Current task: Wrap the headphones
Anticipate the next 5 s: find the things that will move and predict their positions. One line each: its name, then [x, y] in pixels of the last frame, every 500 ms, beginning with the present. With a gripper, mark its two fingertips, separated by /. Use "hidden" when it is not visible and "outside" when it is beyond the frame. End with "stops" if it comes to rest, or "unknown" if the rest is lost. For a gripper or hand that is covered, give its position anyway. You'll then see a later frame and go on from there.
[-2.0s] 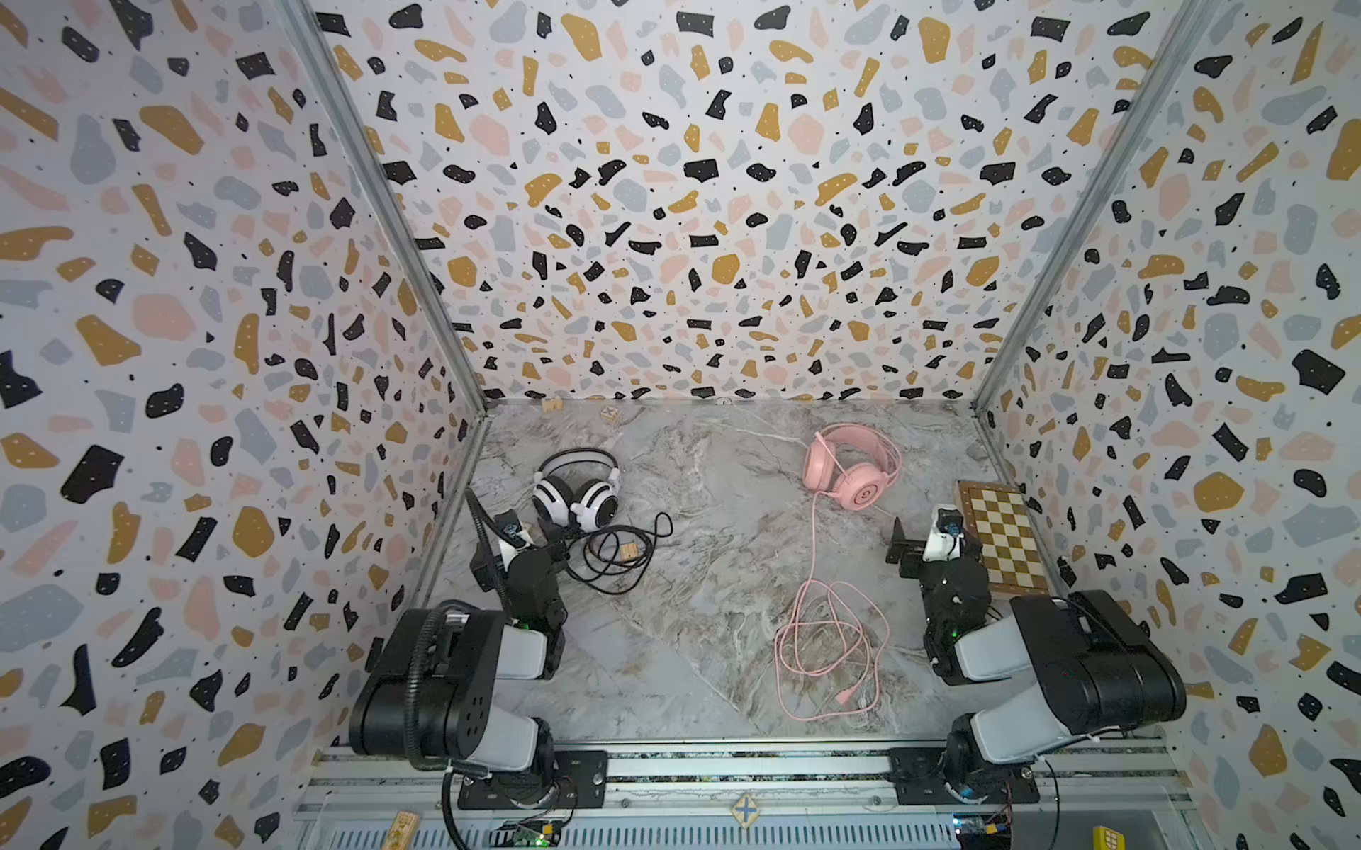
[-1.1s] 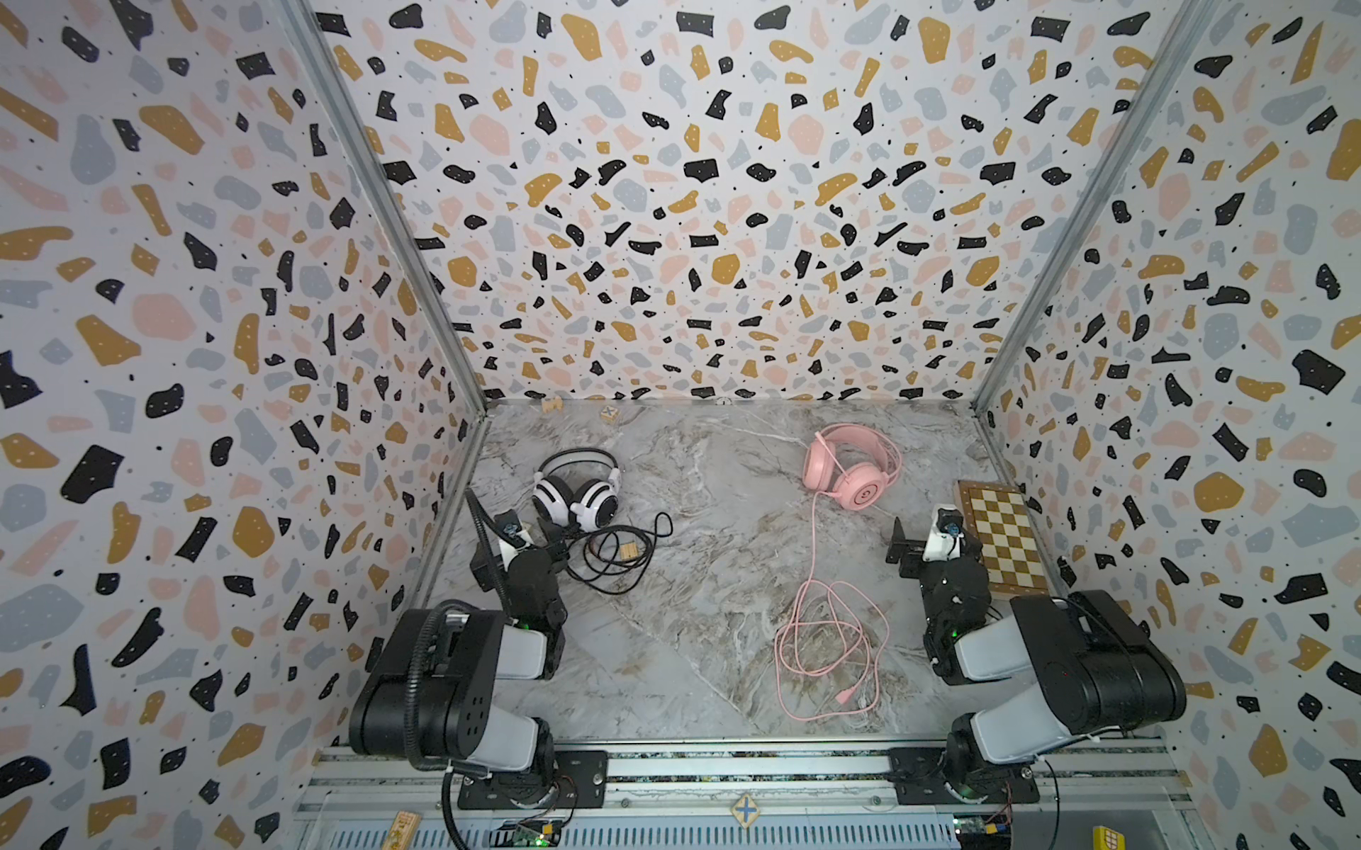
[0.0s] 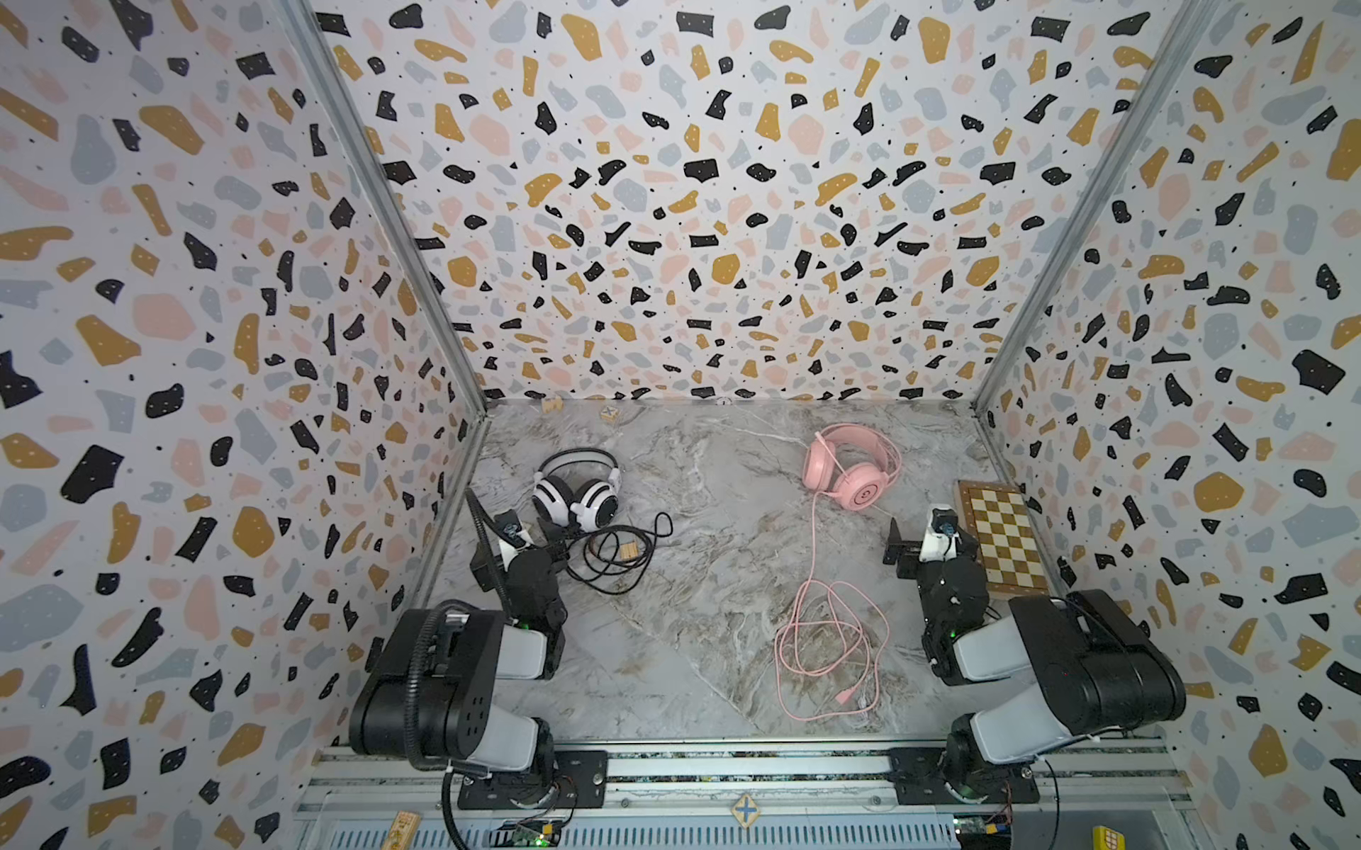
pink wired headphones: [848, 470] [848, 470] [848, 470] [848, 470] [848, 470] [846, 476] [834, 487] [809, 500] [776, 518] [766, 525] [763, 527]
robot's left gripper: [482, 545]/[538, 523] [493, 488]/[551, 465] [552, 488]/[601, 472] [590, 531]/[636, 517] [601, 539]/[648, 525] [601, 537]/[648, 524] [600, 539]/[647, 526] [611, 509]/[660, 502] [673, 500]/[721, 510] stops
robot's right gripper: [894, 519]/[948, 521] [921, 486]/[978, 495] [889, 453]/[924, 471] [876, 436]/[908, 454] [886, 458]/[904, 468] [885, 460]/[886, 460] [878, 449]/[880, 450] [832, 447]/[833, 447] [794, 462]/[796, 461] [775, 462]/[776, 461] [771, 465]/[772, 464]

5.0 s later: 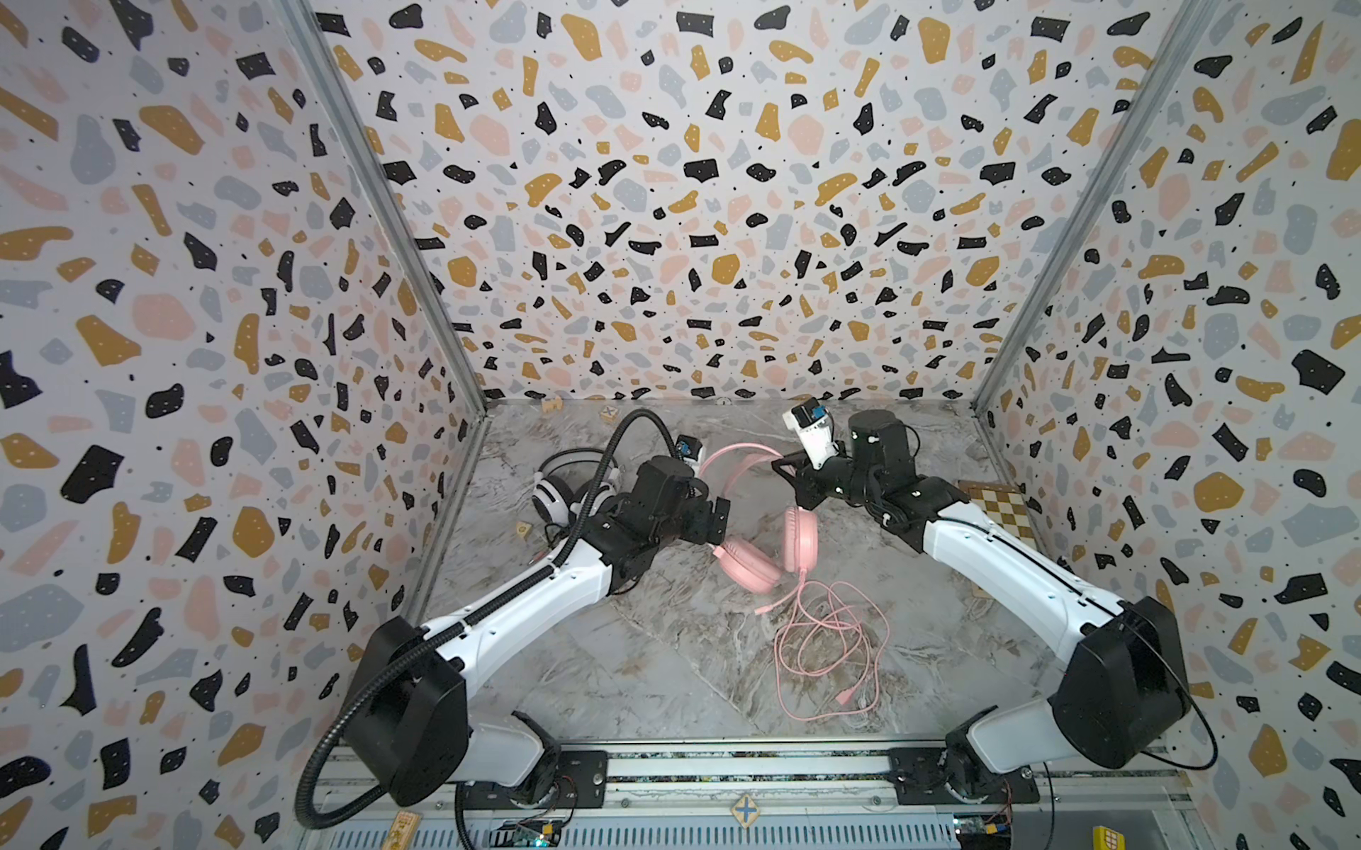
pink wired headphones: [763, 527] [757, 537] [753, 541] [740, 518] [708, 473] [683, 419] [692, 404] [696, 389] [691, 382] [687, 370] [683, 380]
robot's left gripper: [675, 491]/[728, 507] [691, 494]/[724, 503] [696, 498]/[709, 501] [691, 497]/[694, 498] [654, 478]/[657, 478] [608, 394]/[612, 394] [622, 392]/[625, 391] [629, 369]/[632, 369] [629, 389]/[632, 388] [626, 400]/[628, 398] [625, 414]/[626, 412]
robot's right gripper: [771, 465]/[772, 464] [756, 480]/[757, 479] [752, 484]/[753, 483] [744, 486]/[766, 468] [830, 475]/[857, 465] [829, 535]/[854, 533] [778, 585]/[800, 575] [762, 580]/[777, 573] [767, 571]/[768, 571] [754, 540]/[755, 539] [749, 513]/[750, 513]

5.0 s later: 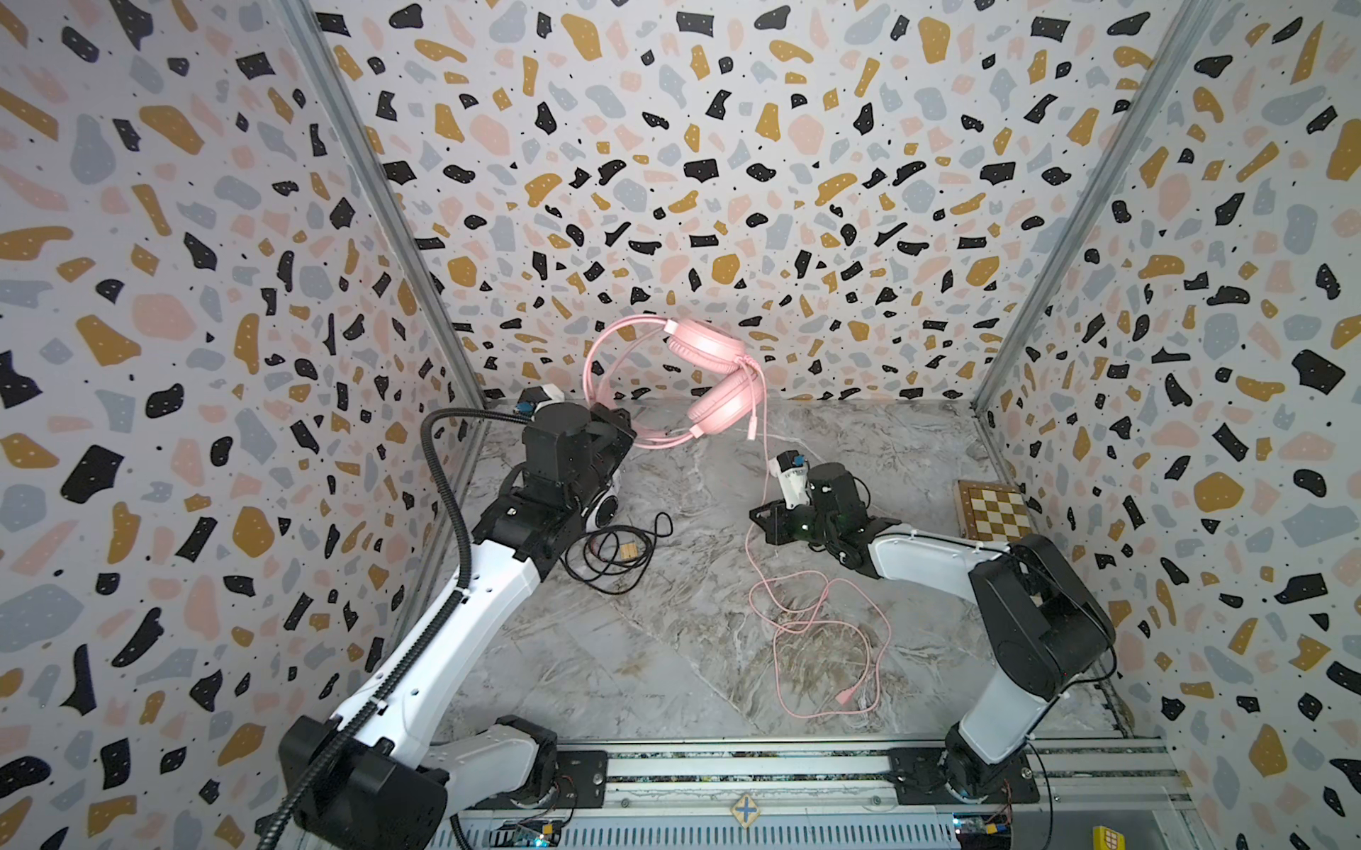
pink wired headphones: [683, 380] [659, 372] [700, 351] [723, 374] [676, 323] [678, 287] [684, 290] [689, 293] [689, 292] [695, 285] [724, 332]
robot's left gripper: [625, 414]/[626, 412] [610, 418]/[611, 415] [636, 395]/[638, 393] [651, 404]/[654, 402] [593, 362]/[596, 359] [588, 328]/[591, 326] [601, 327]/[604, 325] [605, 331]/[608, 328] [608, 329]/[611, 327] [618, 324]/[621, 322] [656, 338]/[659, 336]
robot's right gripper: [749, 513]/[750, 513] [721, 520]/[722, 519] [712, 520]/[714, 520] [741, 494]/[743, 493] [758, 560]/[766, 555] [764, 547]/[783, 540] [772, 565]/[792, 558] [756, 540]/[772, 534] [765, 540]/[766, 539] [741, 554]/[742, 554] [727, 503]/[728, 502]

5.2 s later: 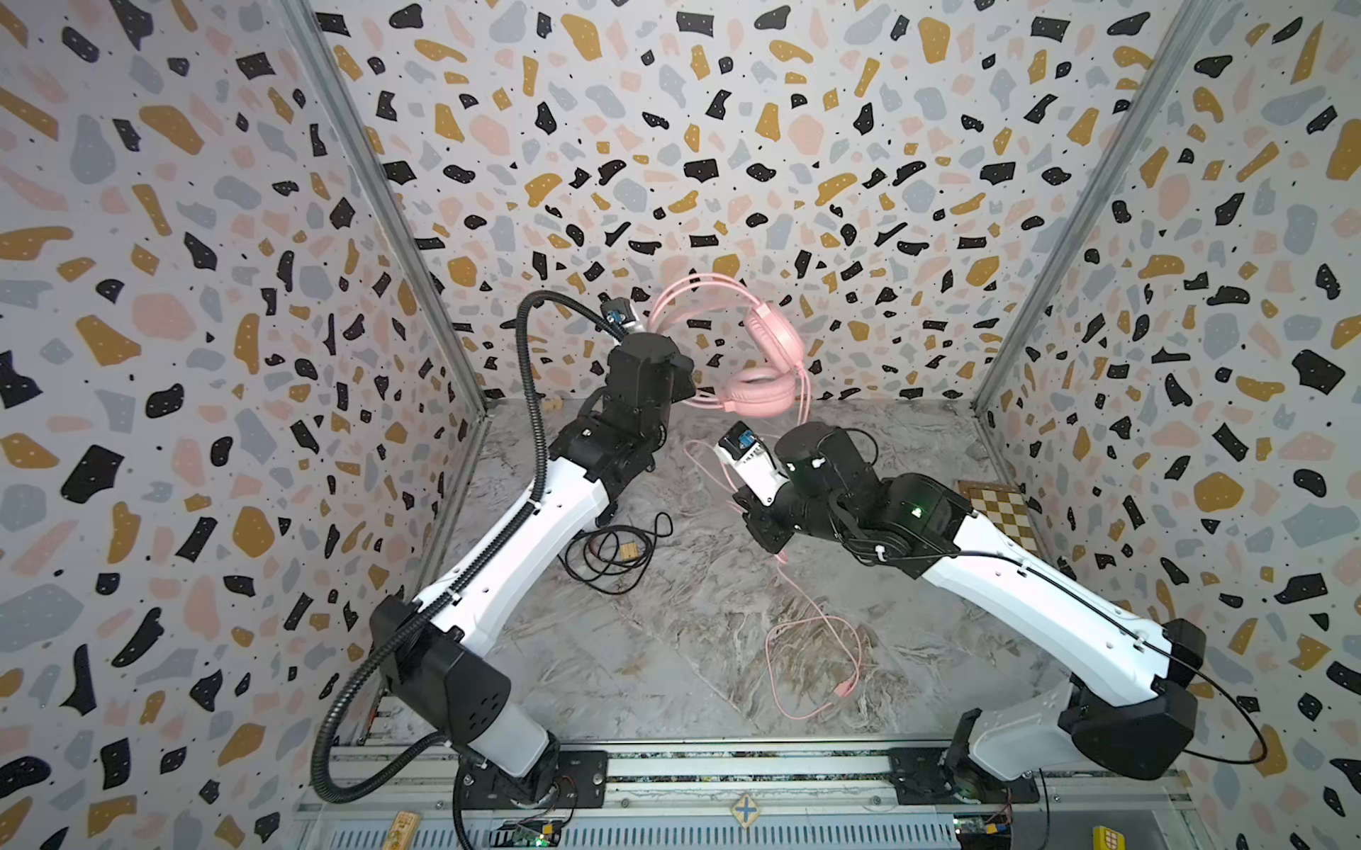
pink wired headphones: [736, 351] [753, 397] [757, 441] [761, 484] [749, 501] [713, 462] [704, 442] [735, 460] [765, 473] [761, 437] [751, 392]
robot's left gripper: [657, 352]/[660, 351] [695, 397]/[698, 397] [709, 453]/[712, 454] [718, 455]/[721, 456] [688, 463]/[691, 464] [639, 447]/[643, 447] [625, 438]/[629, 437] [675, 440]/[678, 440] [693, 449]/[696, 448] [705, 431]/[707, 430] [700, 401]/[701, 400]
robot's right gripper: [734, 498]/[735, 497] [726, 478]/[727, 477] [772, 402]/[773, 401] [819, 375]/[821, 374] [840, 373]/[841, 373] [770, 421]/[771, 420] [793, 435]/[794, 434] [808, 418]/[810, 418] [843, 400]/[844, 400] [828, 425]/[829, 425] [823, 433]/[824, 433]

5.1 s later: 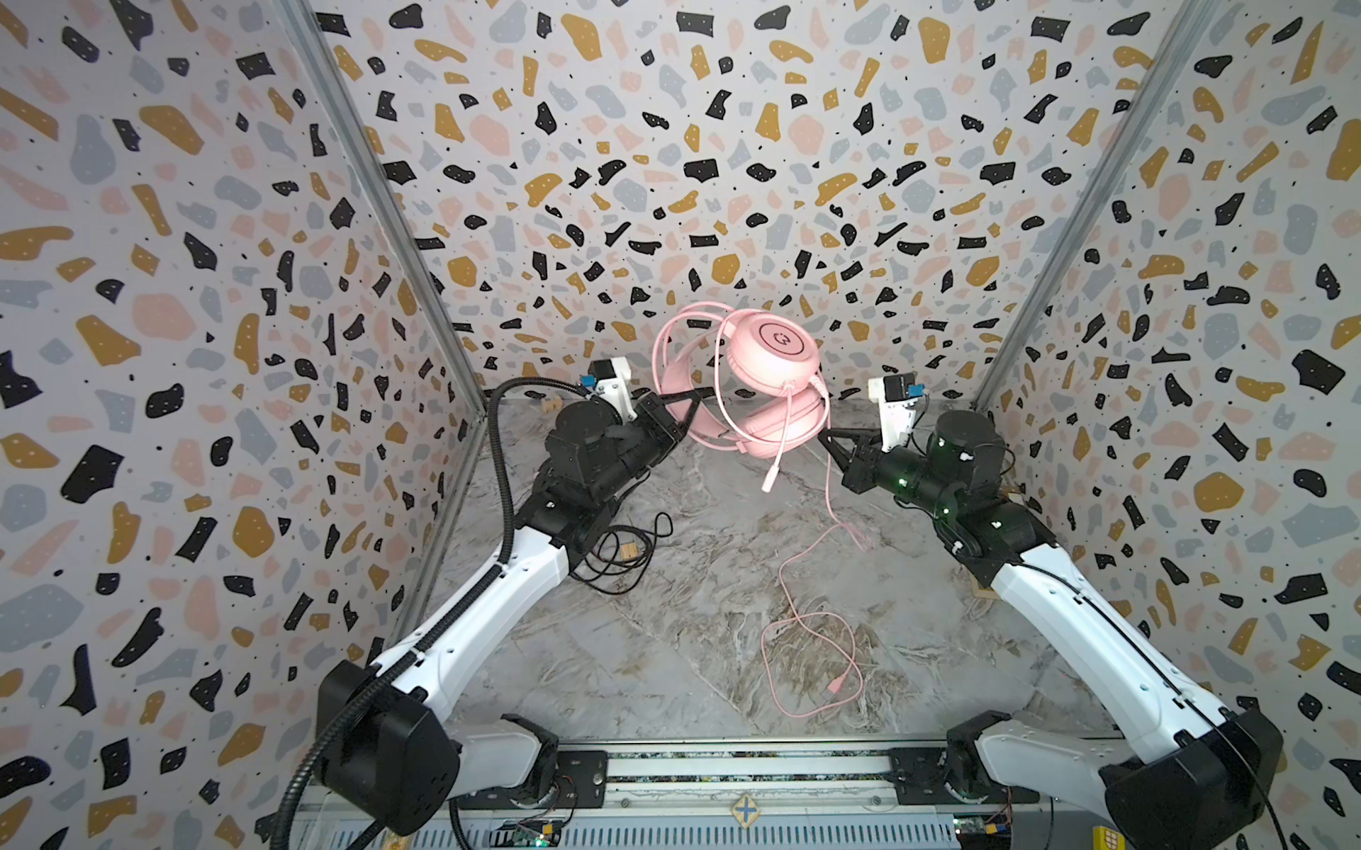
pink wired headphones: [749, 382] [741, 366] [732, 349] [723, 333] [721, 333] [704, 323] [688, 321] [683, 323] [674, 327] [649, 361] [677, 410]
robot's left gripper: [697, 396]/[698, 395] [691, 389]/[692, 388] [676, 381]/[677, 379] [666, 367]/[667, 365] [660, 361]/[661, 359] [644, 354]/[646, 352] [625, 353]/[626, 351] [627, 356]/[628, 353] [612, 362]/[614, 359] [586, 391]/[588, 389] [610, 414]/[612, 412]
robot's right gripper: [817, 436]/[818, 436] [775, 442]/[775, 442] [752, 480]/[755, 478] [733, 504]/[741, 498] [732, 546]/[742, 539] [737, 561]/[748, 551] [741, 567]/[755, 554] [738, 572]/[747, 563] [723, 563]/[724, 563] [728, 534]/[729, 532] [771, 485]/[772, 483]

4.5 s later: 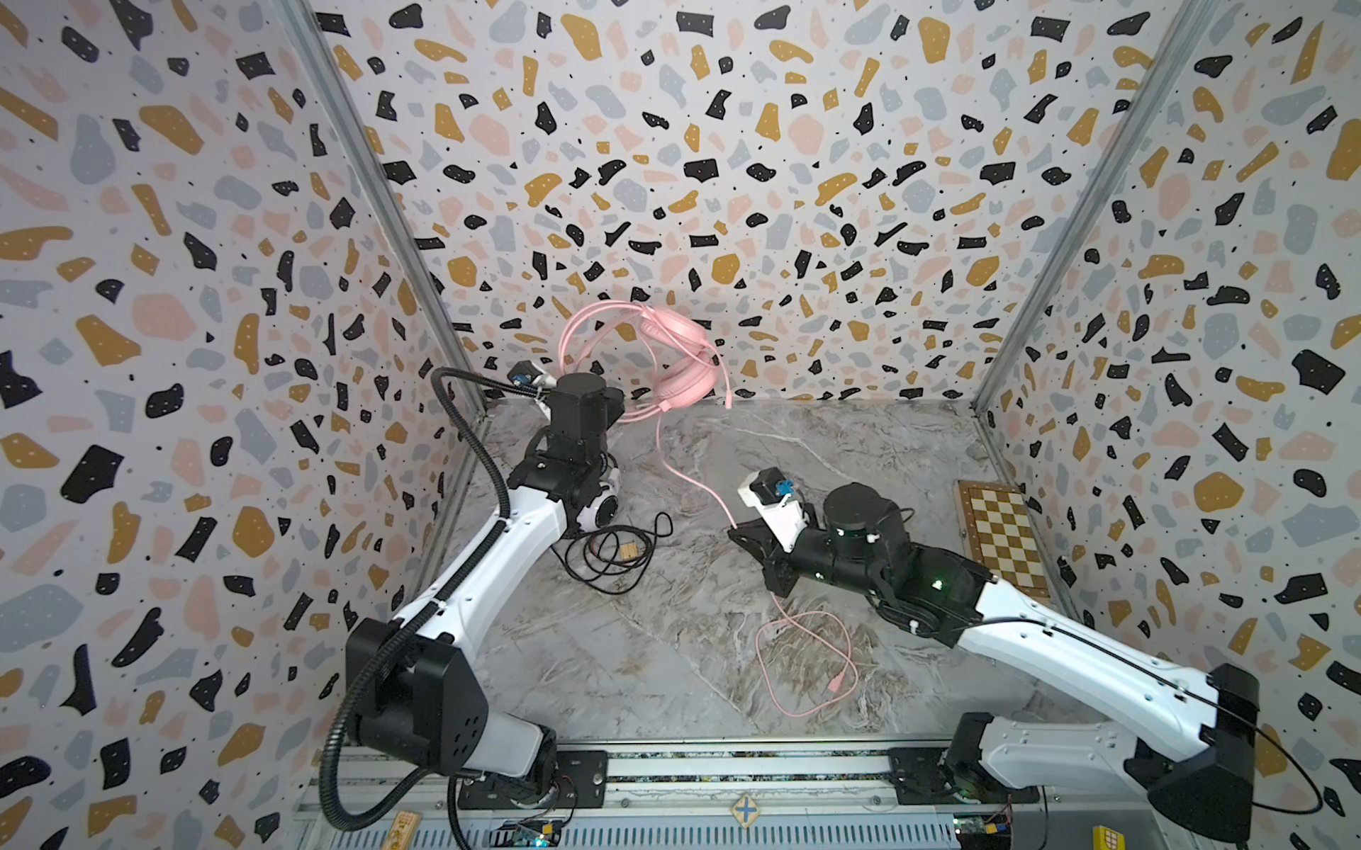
pink wired headphones: [649, 361] [677, 410] [698, 455] [708, 484] [726, 504] [745, 479] [746, 427] [746, 421] [746, 412] [740, 397] [710, 376]
robot's left gripper: [586, 391]/[588, 389] [610, 414]/[612, 412] [623, 452]/[627, 452] [642, 461]/[645, 461] [662, 470]/[666, 470] [674, 453]/[677, 453] [676, 414]/[678, 413] [673, 413]/[676, 412] [673, 404]/[675, 403] [667, 394]/[669, 393] [625, 390]/[628, 389]
robot's right gripper: [727, 534]/[729, 533] [771, 485]/[772, 483] [793, 416]/[795, 414] [832, 370]/[833, 369] [834, 393]/[835, 392] [798, 462]/[800, 461] [753, 489]/[759, 481] [760, 541]/[769, 533] [764, 557]/[776, 549] [761, 564]/[765, 561] [745, 585]/[746, 583]

